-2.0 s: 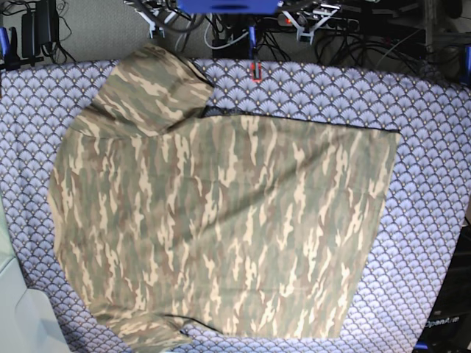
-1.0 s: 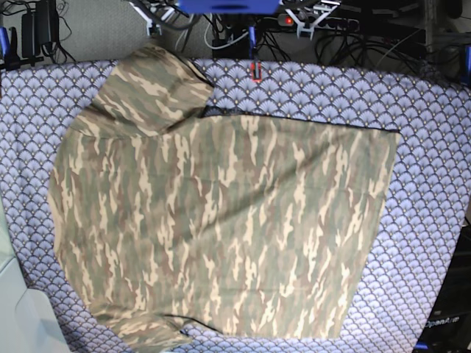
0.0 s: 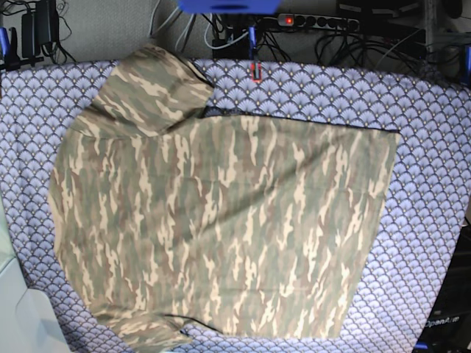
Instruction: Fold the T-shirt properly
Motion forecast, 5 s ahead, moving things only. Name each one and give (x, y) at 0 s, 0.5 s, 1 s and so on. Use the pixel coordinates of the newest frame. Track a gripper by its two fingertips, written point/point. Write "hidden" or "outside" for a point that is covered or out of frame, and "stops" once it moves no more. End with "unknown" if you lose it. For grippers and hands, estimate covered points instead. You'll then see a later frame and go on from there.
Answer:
robot's left gripper: outside outside outside outside outside (365, 14)/(364, 14) (367, 59)/(367, 59) (374, 78)/(374, 78) (390, 89)/(377, 90) (384, 110)/(371, 110) (380, 104)/(367, 104)
robot's right gripper: outside outside outside outside (119, 0)/(118, 1) (121, 34)/(120, 35) (110, 89)/(109, 89) (73, 106)/(72, 106) (71, 88)/(63, 89) (94, 88)/(81, 89) (99, 82)/(77, 83)

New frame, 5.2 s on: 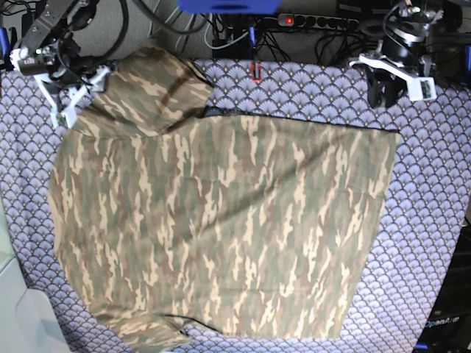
robot's left gripper: (380, 105)/(367, 105) (380, 105)/(367, 105) (380, 105)/(368, 105) (380, 105)/(367, 105) (379, 105)/(366, 105) (379, 105)/(366, 105) (380, 106)/(367, 106) (411, 124)/(393, 128) (417, 129)/(398, 137) (400, 145)/(382, 154) (392, 140)/(374, 149)
robot's right gripper: (102, 83)/(79, 85) (119, 93)/(97, 94) (127, 93)/(107, 92) (121, 93)/(101, 90) (126, 89)/(106, 87) (124, 80)/(117, 80) (107, 87)/(105, 87) (104, 86)/(102, 86) (101, 86)/(100, 86) stops

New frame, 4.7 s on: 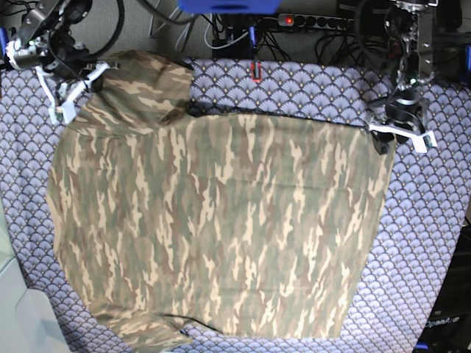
camouflage T-shirt: (208, 212) (208, 212) (208, 212) (208, 212) (208, 212) (208, 212) (208, 208) (212, 197) (214, 186) (214, 186) (213, 195)
robot's left gripper: (395, 142)/(377, 151) (393, 135)/(376, 144) (404, 132)/(387, 143) (394, 134)/(377, 145) (389, 140)/(372, 150) (382, 142)/(376, 145) (377, 134)/(377, 135) (390, 119)/(389, 119) (386, 92)/(385, 92) (389, 109)/(389, 110) (391, 137)/(390, 137)
robot's right gripper: (99, 87)/(97, 87) (99, 87)/(97, 87) (99, 87)/(97, 87) (99, 87)/(97, 87) (99, 87)/(97, 87) (99, 87)/(97, 87) (93, 87)/(91, 87) (92, 73)/(91, 73) (91, 65)/(89, 65) (88, 77)/(86, 77) (95, 112)/(94, 112)

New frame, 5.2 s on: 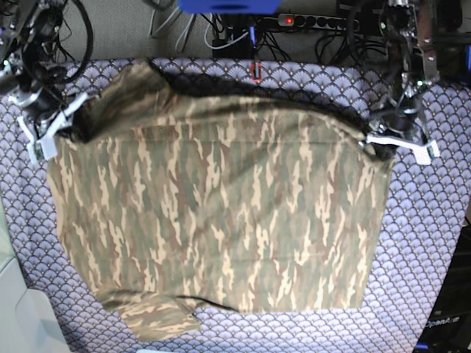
camouflage T-shirt: (213, 201) (211, 226) (212, 227) (212, 228) (212, 230) stops
robot's left gripper: (380, 152)/(379, 153) (393, 174)/(392, 174) (390, 186)/(389, 187) (385, 193)/(384, 193) (378, 212)/(377, 212) (383, 229)/(382, 229) (383, 232)/(382, 233) (386, 203)/(374, 217) (394, 186)/(380, 199) (389, 183)/(375, 194) (390, 183)/(375, 194)
robot's right gripper: (88, 131)/(87, 132) (75, 168)/(73, 169) (86, 192)/(85, 193) (94, 212)/(93, 212) (97, 236)/(96, 236) (95, 235)/(93, 235) (101, 234)/(100, 234) (103, 230)/(88, 234) (75, 197)/(59, 199) (68, 184)/(53, 186) (63, 171)/(48, 172)

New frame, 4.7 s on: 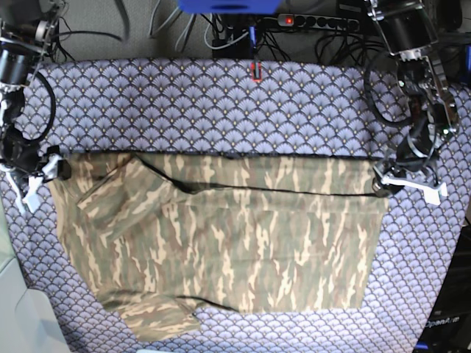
camouflage T-shirt: (211, 233) (211, 233) (211, 233) (211, 233) (211, 233) (211, 233) (211, 233) (211, 230) (212, 216) (212, 202) (211, 189)
robot's left gripper: (389, 183)/(375, 193) (390, 183)/(375, 193) (396, 180)/(381, 191) (395, 167)/(379, 178) (398, 169)/(379, 183) (394, 170)/(377, 185) (386, 172)/(381, 176) (377, 169)/(376, 171) (379, 161)/(377, 162) (393, 138)/(391, 140) (395, 118)/(393, 120)
robot's right gripper: (69, 177)/(55, 179) (63, 164)/(48, 165) (73, 162)/(58, 163) (72, 167)/(60, 166) (71, 167)/(61, 166) (71, 167)/(61, 166) (68, 166)/(65, 166) (68, 165)/(66, 165) (66, 152)/(63, 153) (57, 130)/(54, 130) (53, 108)/(50, 108)

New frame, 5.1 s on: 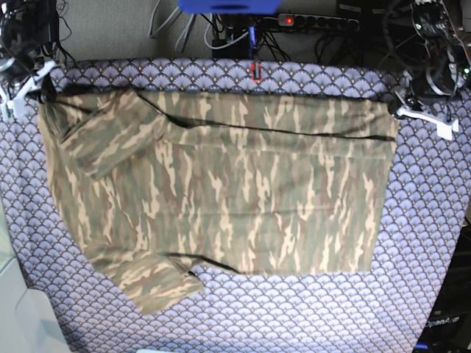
robot's left gripper: (393, 116)/(391, 117) (396, 104)/(394, 106) (405, 103)/(403, 104) (404, 99)/(401, 101) (407, 87)/(386, 99) (416, 81)/(395, 95) (438, 124)/(416, 137) (440, 136)/(418, 149) (445, 201)/(422, 216) (409, 223)/(381, 230) (400, 212)/(373, 219)
robot's right gripper: (54, 102)/(51, 103) (46, 98)/(43, 98) (49, 95)/(46, 96) (58, 91)/(40, 94) (50, 93)/(27, 96) (36, 93)/(14, 96) (10, 99)/outside outside (43, 211)/(21, 211) (69, 243)/(47, 242) (85, 236)/(64, 236)

